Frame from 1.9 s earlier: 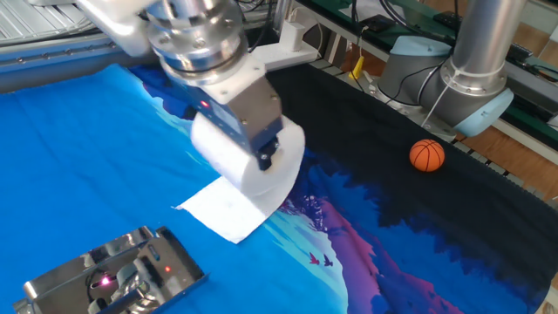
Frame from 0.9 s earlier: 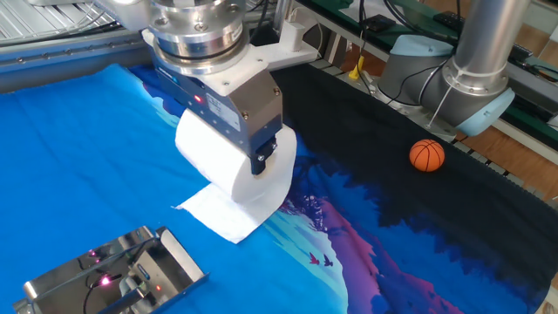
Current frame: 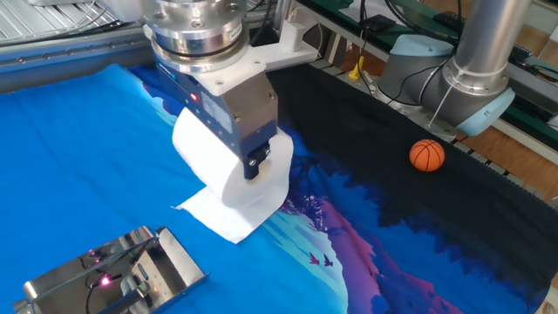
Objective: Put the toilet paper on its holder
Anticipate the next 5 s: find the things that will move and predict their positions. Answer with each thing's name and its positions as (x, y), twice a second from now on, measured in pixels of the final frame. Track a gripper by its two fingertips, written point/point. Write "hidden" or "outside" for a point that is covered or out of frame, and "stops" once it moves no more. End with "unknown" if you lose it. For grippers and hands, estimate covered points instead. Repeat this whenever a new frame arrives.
white toilet paper roll: (226, 156) (224, 148) (219, 142) (219, 146) (238, 165) (247, 188) (235, 193) (224, 197) (212, 201) (204, 204) (205, 203)
robot gripper: (251, 179)/(201, 134) (246, 172)/(202, 126) (248, 163)/(190, 124) (265, 156)/(173, 136) (287, 164)/(187, 173) (290, 171)/(207, 203) (277, 173)/(199, 209) (263, 175)/(192, 215) (253, 180)/(178, 219) (248, 183)/(171, 221) (249, 182)/(173, 220)

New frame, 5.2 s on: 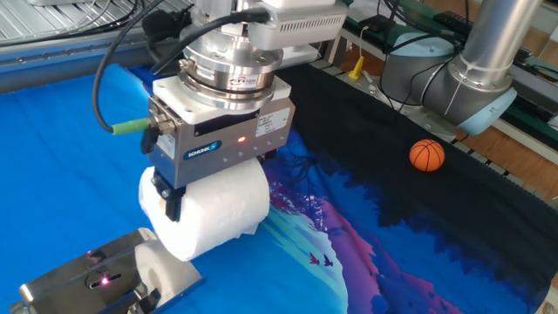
white toilet paper roll: (206, 202) (211, 198) (210, 191) (208, 184) (211, 175) (221, 181) (219, 196) (217, 212) (214, 221) (208, 219) (203, 220)
robot gripper: (249, 182)/(173, 220) (254, 179)/(178, 216) (254, 176)/(175, 208) (254, 171)/(171, 198) (257, 163)/(173, 188) (265, 167)/(184, 196) (264, 181)/(182, 213) (263, 194)/(181, 229) (260, 201)/(177, 238) (253, 198)/(173, 238) (248, 197)/(168, 239)

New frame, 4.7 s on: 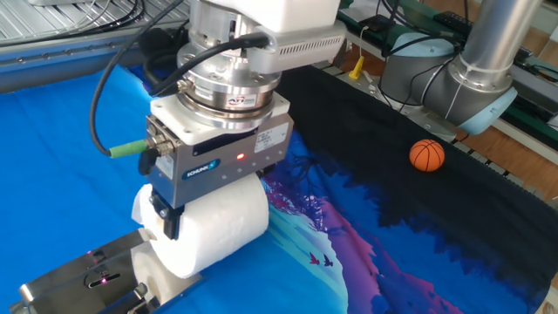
white toilet paper roll: (207, 219) (201, 220) (195, 222) (189, 224) (184, 228) (184, 229) (189, 227) (193, 225) stops
robot gripper: (251, 197)/(172, 238) (245, 197)/(166, 240) (240, 198)/(160, 241) (234, 199)/(154, 244) (229, 203)/(148, 249) (230, 204)/(148, 250) (234, 201)/(154, 248) (237, 199)/(159, 247) (235, 198)/(156, 246) stops

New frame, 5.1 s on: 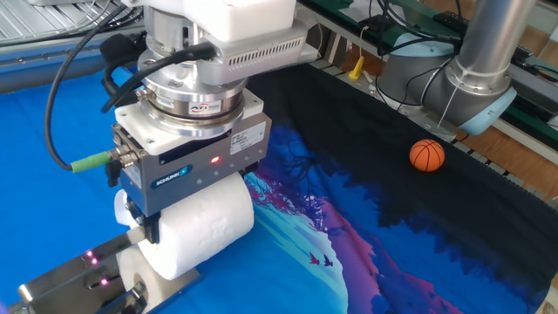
white toilet paper roll: (190, 222) (187, 223) (184, 225) (183, 226) (182, 227) (179, 231) (178, 233) (184, 232) (191, 231) (193, 229) (185, 232)
robot gripper: (236, 197)/(153, 242) (234, 199)/(148, 243) (231, 201)/(143, 244) (231, 203)/(142, 245) (229, 205)/(140, 247) (226, 208)/(137, 251) (225, 209)/(135, 253) (232, 208)/(142, 251) (238, 208)/(149, 250) (240, 206)/(150, 247) (233, 208)/(142, 250)

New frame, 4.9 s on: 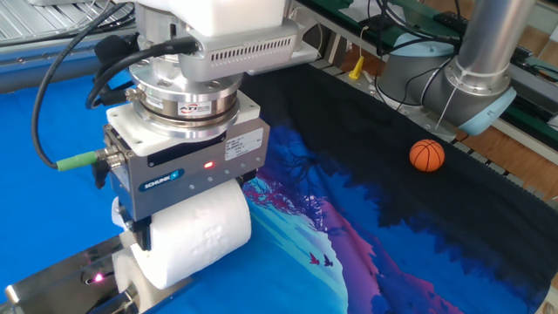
white toilet paper roll: (187, 231) (174, 236) (171, 238) (169, 237) (166, 237) (165, 236) (162, 240) (161, 243) (148, 254) (134, 263) (132, 265)
shiny metal toilet paper holder: (104, 287) (102, 286) (102, 286) (102, 286) (101, 285) (100, 284) (100, 284) (100, 285) (94, 288) (88, 289) (87, 290)
robot gripper: (235, 208)/(145, 249) (223, 212)/(129, 254) (219, 214)/(125, 256) (218, 214)/(125, 257) (216, 214)/(121, 255) (214, 214)/(119, 254) (213, 217)/(117, 258) (211, 219)/(114, 261) (200, 227)/(101, 273) (187, 234)/(86, 283) (184, 235)/(84, 287)

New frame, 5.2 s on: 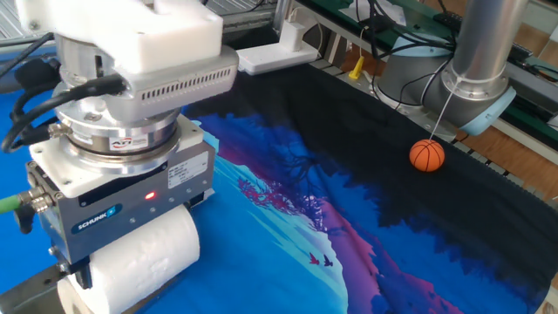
white toilet paper roll: (132, 265) (122, 268) (114, 273) (116, 272) (125, 263) (130, 258) (127, 258) (115, 267) (109, 274) (102, 279) (104, 277)
robot gripper: (183, 235)/(85, 288) (174, 239)/(73, 292) (167, 244)/(63, 295) (169, 242)/(65, 293) (177, 235)/(75, 284) (181, 230)/(82, 280) (178, 230)/(79, 279) (168, 239)/(66, 289) (162, 245)/(57, 294) (156, 252)/(50, 298) (158, 249)/(53, 295)

